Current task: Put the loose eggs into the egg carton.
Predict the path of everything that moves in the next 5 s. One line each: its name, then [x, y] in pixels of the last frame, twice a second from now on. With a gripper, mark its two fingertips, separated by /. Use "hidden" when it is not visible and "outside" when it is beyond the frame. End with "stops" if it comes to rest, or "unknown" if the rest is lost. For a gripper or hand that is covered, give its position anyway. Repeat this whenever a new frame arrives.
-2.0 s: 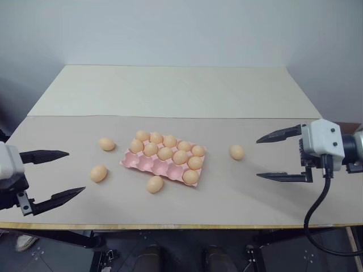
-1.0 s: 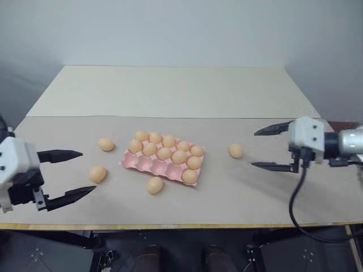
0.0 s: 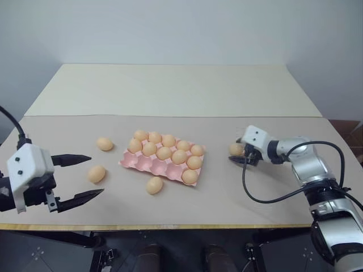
brown egg: [237, 151] [226, 147] [194, 145] [176, 161] [173, 170] stops
left gripper: [92, 158]/[104, 189] [88, 159]/[100, 189] [85, 161]/[97, 191] [83, 163]/[95, 192] [82, 164]/[94, 193] [81, 166]/[93, 196] [82, 168]/[93, 199] [80, 172]/[91, 202] [78, 177]/[89, 206] stops
right gripper: [235, 141]/[228, 158] [225, 139]/[218, 153] [193, 137]/[186, 153] [175, 147]/[169, 166] [186, 148]/[179, 175] [219, 157]/[216, 187] [217, 164]/[215, 194] [176, 164]/[171, 194] [148, 172]/[142, 204] [151, 176]/[147, 203] [153, 182]/[149, 198]

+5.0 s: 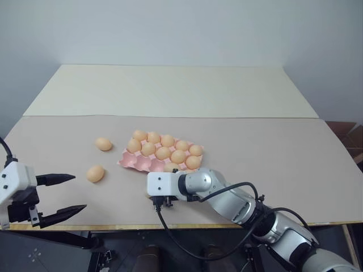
brown egg: [153, 190] hidden hidden [158, 165] stops
brown egg: [97, 173] [97, 173] [97, 173] [97, 173] [97, 173] [97, 173] [98, 173] [105, 167] [121, 165] [137, 162] [143, 161]
left gripper: [75, 177]/[87, 205] [75, 176]/[86, 204] [74, 175]/[86, 203] [74, 174]/[86, 201] [71, 169]/[87, 193] [90, 162]/[110, 175] [98, 164]/[112, 172] [107, 156]/[118, 165] [114, 148]/[126, 161] [121, 140]/[135, 156] [94, 142]/[114, 157]
right gripper: [153, 182]/[149, 198] [149, 165]/[144, 185] [145, 146]/[139, 171] [184, 152]/[181, 183] [204, 162]/[206, 192] [200, 155]/[197, 185] [200, 154]/[197, 184] [202, 152]/[197, 183] [205, 149]/[200, 180] [209, 146]/[202, 176] [208, 142]/[201, 172]

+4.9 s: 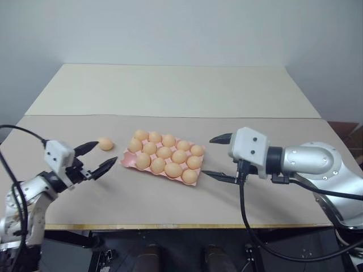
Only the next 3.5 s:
brown egg: [105, 144] [105, 144] [105, 144] [105, 141] [104, 138] [110, 136] [124, 149] [128, 158]
left gripper: [99, 142]/[118, 157] [73, 145]/[96, 158] [90, 134]/[112, 141] [95, 131]/[114, 139] [101, 128]/[117, 136] [114, 125]/[126, 136] [130, 138]/[140, 152] [128, 135]/[141, 156]

